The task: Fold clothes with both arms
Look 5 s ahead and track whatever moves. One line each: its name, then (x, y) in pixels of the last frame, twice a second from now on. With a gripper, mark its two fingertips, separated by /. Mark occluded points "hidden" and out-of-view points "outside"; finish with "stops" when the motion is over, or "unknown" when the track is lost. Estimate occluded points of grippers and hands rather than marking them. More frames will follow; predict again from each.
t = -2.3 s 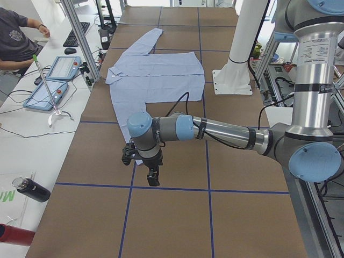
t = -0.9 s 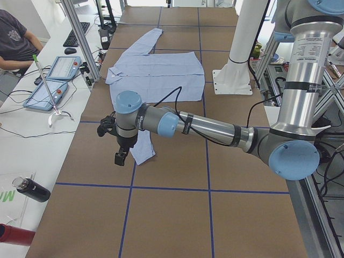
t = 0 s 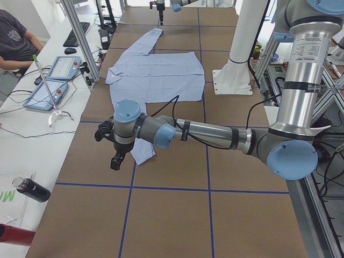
robot's left gripper: (117, 168)/(127, 152) (117, 167)/(127, 151) (116, 166)/(126, 150) (116, 165)/(126, 149) (114, 164)/(125, 148) (113, 163)/(124, 148) (113, 163)/(123, 148) (113, 163)/(123, 147) (112, 161)/(122, 146) stops
robot's right gripper: (162, 25)/(162, 21) (161, 32)/(160, 27) (161, 34)/(161, 29) stops

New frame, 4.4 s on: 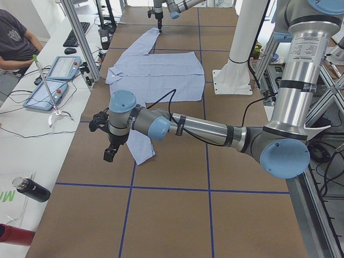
robot's right gripper: (161, 33)/(162, 28) (161, 33)/(161, 29) (161, 32)/(161, 31) (157, 29)/(157, 29) (151, 21)/(151, 21) (141, 16)/(140, 16) (136, 25)/(136, 25) (134, 38)/(134, 38) (137, 57)/(137, 57) (141, 71)/(141, 70) (143, 75)/(142, 74)

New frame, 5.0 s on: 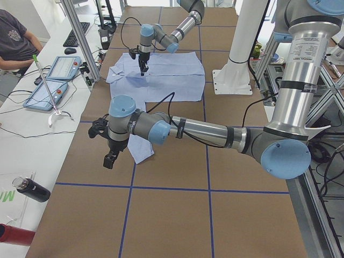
robot's left gripper: (110, 167)/(121, 151) (110, 167)/(120, 152) (110, 167)/(120, 151) (109, 166)/(120, 151) (108, 165)/(119, 150) (108, 166)/(119, 150) (108, 166)/(119, 151) (109, 167)/(119, 151) (108, 168)/(119, 152) (110, 166)/(118, 150) (126, 158)/(128, 143)
robot's right gripper: (143, 75)/(142, 75) (146, 82)/(143, 78) (144, 80)/(140, 73) (140, 82)/(139, 75) (139, 83)/(140, 77) (140, 84)/(140, 78) (140, 85)/(141, 78) (140, 86)/(140, 80) (144, 92)/(143, 85) (148, 89)/(147, 82) (152, 72)/(152, 64)

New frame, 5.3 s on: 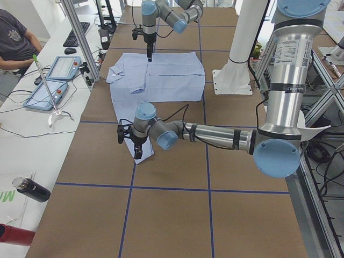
light blue shirt: (151, 88) (151, 88) (151, 88) (151, 88) (151, 88) (151, 88) (151, 87) (152, 84) (154, 81) (155, 80) (155, 79)
robot's left gripper: (136, 158)/(135, 143) (148, 160)/(145, 147) (148, 162)/(146, 152) (149, 161)/(147, 151) (149, 160)/(147, 152) (148, 155)/(148, 155) (147, 146)/(147, 146) (135, 124)/(135, 123) (128, 89)/(128, 89) (133, 61)/(133, 61) (136, 53)/(136, 53)
robot's right gripper: (151, 61)/(152, 54) (155, 48)/(156, 40) (157, 47)/(157, 39) (157, 47)/(157, 39) (157, 47)/(157, 40) (157, 47)/(157, 40) (157, 47)/(157, 39) (160, 43)/(159, 36) (165, 36)/(164, 29) (166, 29)/(166, 23) (166, 26)/(166, 21)

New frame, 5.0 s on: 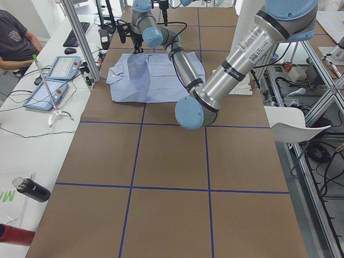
robot's left gripper: (136, 53)/(136, 53) (134, 53)/(134, 52) (132, 50)/(132, 49) (130, 53)/(130, 53) (135, 58)/(135, 57) (138, 57)/(138, 57) (138, 57)/(138, 56) (140, 55)/(140, 55) (142, 57)/(142, 57) (147, 54)/(147, 54) (149, 56)/(149, 56)

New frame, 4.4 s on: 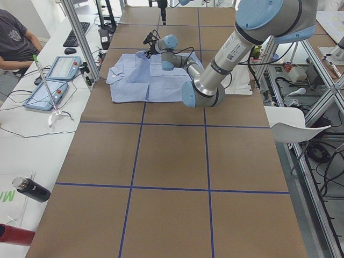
robot's left gripper: (146, 54)/(146, 53) (148, 56)/(148, 55) (152, 57)/(152, 57) (151, 56)/(151, 56) (147, 56)/(152, 53) (145, 56)/(153, 49) (146, 62)/(154, 55) (149, 77)/(157, 69) (159, 91)/(164, 81) (173, 95)/(174, 83) (179, 95)/(178, 83)
robot's right gripper: (165, 25)/(165, 20) (165, 24)/(164, 19) (165, 24)/(164, 18) (164, 23)/(164, 18) (164, 22)/(164, 17) (164, 22)/(164, 17) (168, 20)/(167, 15) (174, 24)/(173, 19) (179, 34)/(178, 29) (185, 39)/(184, 34) (190, 46)/(189, 41)

